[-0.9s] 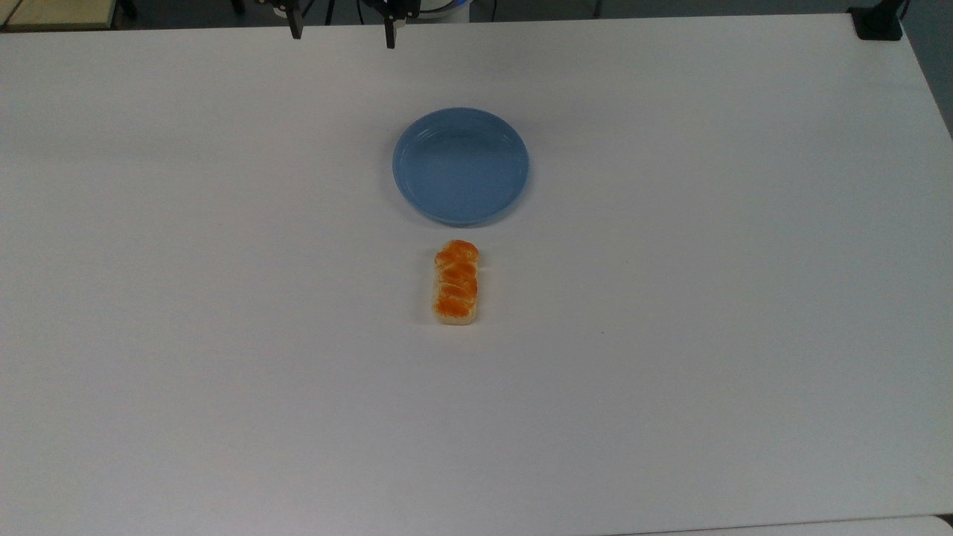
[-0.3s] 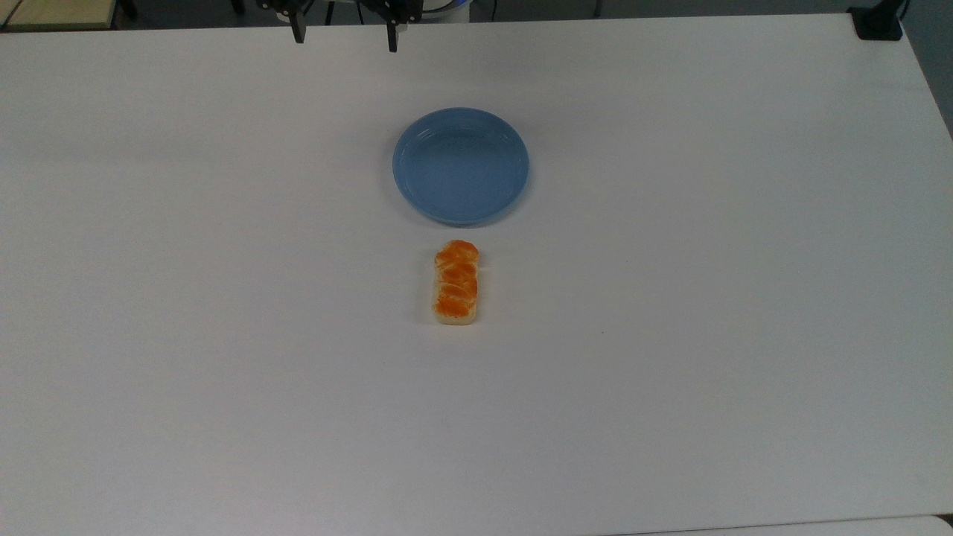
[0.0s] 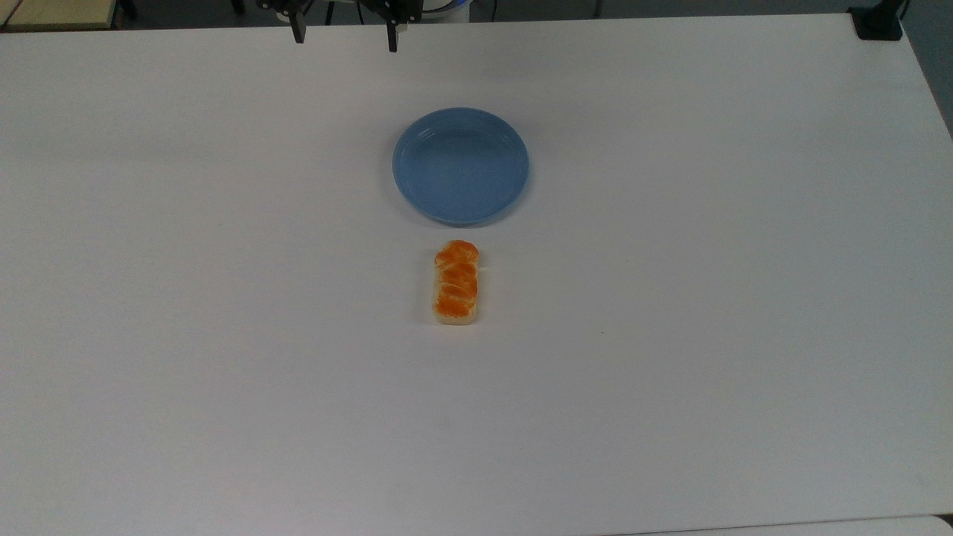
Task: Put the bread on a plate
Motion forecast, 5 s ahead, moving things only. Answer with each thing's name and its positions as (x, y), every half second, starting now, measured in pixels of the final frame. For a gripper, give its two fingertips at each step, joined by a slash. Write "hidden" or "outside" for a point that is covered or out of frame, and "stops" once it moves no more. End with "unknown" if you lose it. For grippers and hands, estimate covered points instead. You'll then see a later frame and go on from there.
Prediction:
golden braided bread: (457, 281) (457, 281) (457, 281) (457, 281) (457, 281) (457, 281) (457, 281) (454, 281) (447, 246) (441, 161) (457, 158)
black two-finger gripper: (299, 42)/(393, 51) (318, 94)/(409, 102) (369, 163)/(453, 168) (385, 210)/(464, 213) (393, 243)/(468, 246) (403, 260)/(474, 265) (414, 280)/(478, 287) (427, 288)/(473, 295) (427, 249)/(465, 255) (423, 162)/(461, 167) (438, 164)/(475, 164)

